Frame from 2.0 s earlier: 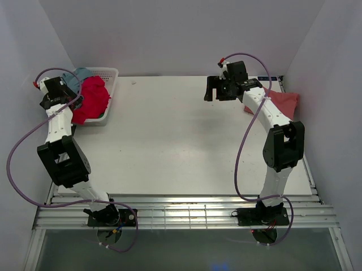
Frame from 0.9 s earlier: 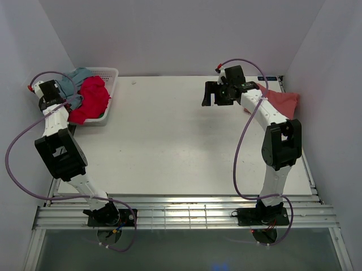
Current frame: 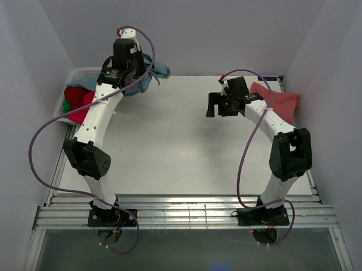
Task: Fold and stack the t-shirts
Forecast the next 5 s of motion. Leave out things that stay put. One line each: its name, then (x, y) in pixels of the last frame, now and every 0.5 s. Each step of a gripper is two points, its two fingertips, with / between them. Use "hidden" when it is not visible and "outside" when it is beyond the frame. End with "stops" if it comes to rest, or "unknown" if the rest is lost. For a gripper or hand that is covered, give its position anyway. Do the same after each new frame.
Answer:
blue-grey t-shirt: (126, 78) (145, 99) (171, 112) stops
robot's left gripper: (145, 66)/(145, 66) (185, 101)/(185, 101) (207, 115)/(210, 115) (168, 92)/(184, 93) (143, 107)/(159, 105) (139, 108)/(155, 105) (135, 110)/(150, 107) (134, 113)/(149, 110) (135, 114)/(150, 110) (136, 117)/(151, 113) (135, 119)/(150, 115)
robot's right gripper: (207, 115)/(222, 114) (213, 112)/(229, 111) (216, 118)/(233, 117) (201, 119)/(215, 116) (196, 128)/(205, 125) (207, 133)/(215, 130) (207, 135)/(214, 132) (207, 129)/(207, 129) (199, 83)/(199, 83) (206, 124)/(216, 120) (206, 126)/(214, 123)

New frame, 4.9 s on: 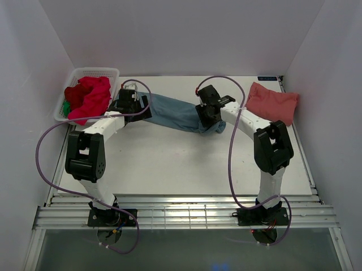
blue-grey t-shirt: (170, 113) (170, 113) (170, 113) (170, 112) (178, 103) (197, 114) (202, 114) stops
robot's left gripper: (135, 118)/(150, 115) (135, 119)/(150, 115) (135, 120)/(149, 117) (134, 120)/(149, 117) (124, 116)/(139, 111) (120, 114)/(135, 108) (125, 110)/(139, 104) (136, 113)/(150, 108) (137, 117)/(150, 112) stops
robot's right gripper: (206, 125)/(214, 121) (207, 133)/(215, 130) (200, 131)/(207, 128) (204, 136)/(204, 136) (198, 69)/(198, 69) (239, 98)/(239, 98) (227, 86)/(228, 86) (229, 119)/(241, 117) (240, 125)/(252, 124) (246, 132)/(258, 132) (247, 133)/(256, 134)

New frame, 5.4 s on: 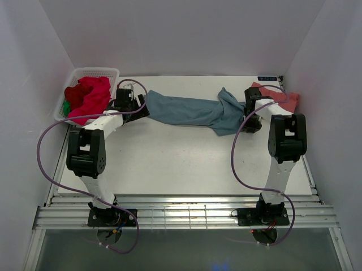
blue-grey t-shirt: (203, 112) (203, 111) (203, 111) (203, 109) (203, 108) (204, 103) (215, 98) (218, 98) (217, 99) (215, 101) (214, 102)
robot's left gripper: (136, 118)/(149, 113) (136, 118)/(149, 114) (136, 120)/(150, 116) (137, 121)/(150, 116) (137, 123)/(150, 118) (140, 123)/(152, 119) (182, 127)/(192, 128) (165, 114)/(178, 114) (149, 109)/(163, 108) (143, 119)/(156, 117) (145, 115)/(151, 114)
robot's right gripper: (248, 132)/(254, 132) (246, 128)/(254, 128) (246, 127)/(254, 128) (249, 122)/(256, 123) (252, 120)/(252, 120) (242, 75)/(242, 75) (247, 51)/(247, 51) (243, 60)/(243, 60) (243, 68)/(243, 68) (243, 69)/(243, 69) (242, 73)/(242, 73)

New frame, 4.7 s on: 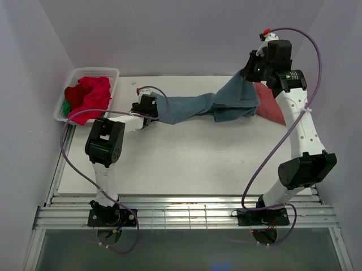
blue-grey t-shirt: (214, 102) (214, 103) (208, 96) (187, 91) (217, 106) (213, 134) (205, 146) stops
robot's left gripper: (142, 118)/(153, 116) (150, 113)/(150, 113) (137, 73)/(137, 73) (127, 58)/(127, 58) (122, 56)/(122, 56) (136, 71)/(136, 71) (146, 123)/(146, 123) (136, 102)/(142, 98) (143, 126)/(150, 123) (143, 137)/(151, 134) (146, 135)/(153, 132)
robot's right gripper: (242, 72)/(242, 72) (242, 77)/(242, 77) (256, 57)/(256, 57) (266, 60)/(266, 60) (325, 36)/(325, 36) (312, 15)/(312, 15) (237, 80)/(238, 80) (241, 68)/(247, 68) (237, 83)/(244, 84) (234, 93)/(240, 93) (235, 93)/(241, 93)

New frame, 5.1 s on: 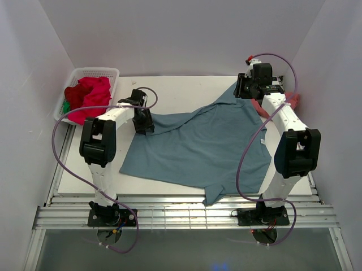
robot's left gripper: (147, 134)/(154, 131) (151, 133)/(152, 133) (151, 131)/(151, 131) (150, 131)/(151, 131) (151, 132)/(153, 131) (151, 133)/(154, 132) (153, 132)/(153, 132) (153, 130)/(156, 129) stops

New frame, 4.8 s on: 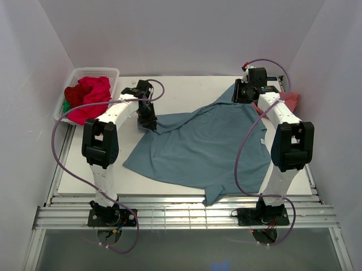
blue-grey t-shirt: (205, 148) (205, 148) (205, 147) (205, 147) (205, 147) (205, 147) (202, 142) (199, 138) (186, 132) (186, 138) (185, 142)
robot's left gripper: (155, 129)/(157, 129) (153, 126)/(153, 126) (148, 116)/(148, 116) (144, 120)/(144, 120) (142, 126)/(142, 126) (142, 126)/(142, 126) (136, 118)/(136, 118) (129, 101)/(129, 101) (122, 86)/(122, 86) (122, 108)/(122, 108) (118, 107)/(118, 107)
robot's right gripper: (233, 100)/(238, 100) (230, 99)/(236, 100) (235, 90)/(241, 90) (234, 90)/(239, 92) (233, 82)/(238, 84) (231, 85)/(231, 85) (232, 76)/(232, 76) (234, 60)/(234, 60) (233, 58)/(233, 58) (231, 70)/(231, 70) (225, 86)/(225, 86)

